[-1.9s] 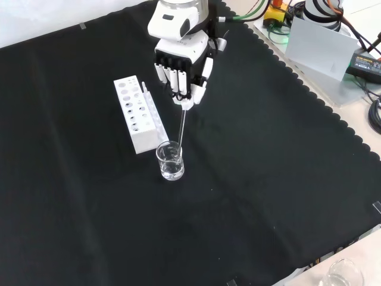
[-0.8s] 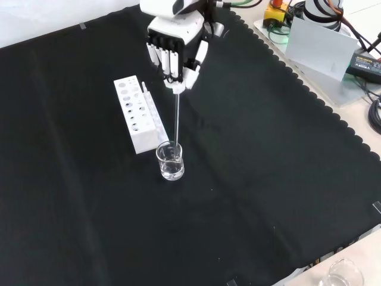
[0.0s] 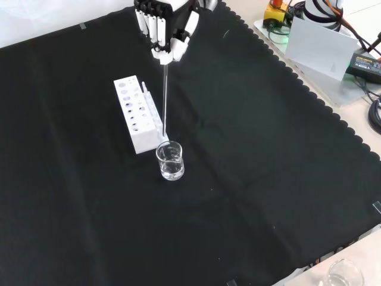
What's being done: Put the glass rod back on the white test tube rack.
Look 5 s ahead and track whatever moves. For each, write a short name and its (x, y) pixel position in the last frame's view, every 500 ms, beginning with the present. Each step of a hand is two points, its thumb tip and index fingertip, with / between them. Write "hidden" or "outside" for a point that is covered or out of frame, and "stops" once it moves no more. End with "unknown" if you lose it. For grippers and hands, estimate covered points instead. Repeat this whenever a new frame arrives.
glass rod: (165, 96) (158, 72) (150, 49) (145, 31) (145, 36) (144, 44) (143, 51) (142, 57) (140, 62) (138, 65) (139, 70)
white five-fingered robot hand: (174, 57)/(166, 61) (168, 36)/(158, 39) (161, 16)/(151, 17) (155, 0)/(145, 0) (153, 1)/(143, 1) (151, 6)/(141, 7) (149, 14)/(139, 15) (148, 21)/(138, 23) (145, 28)/(135, 30) (143, 31)/(133, 33) (144, 36)/(133, 38)

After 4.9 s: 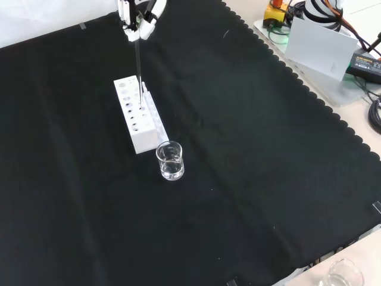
glass rod: (139, 70) (139, 70) (140, 71) (141, 73) (142, 76) (141, 82) (138, 89) (138, 92) (139, 94) (139, 96) (141, 98)
white five-fingered robot hand: (143, 36)/(133, 38) (144, 36)/(134, 38) (145, 37)/(135, 39) (146, 38)/(136, 41) (148, 42)/(138, 44) (145, 49)/(136, 51) (141, 57)/(132, 61) (140, 62)/(132, 65) (141, 65)/(132, 68) (142, 68)/(133, 71) (144, 66)/(129, 70)

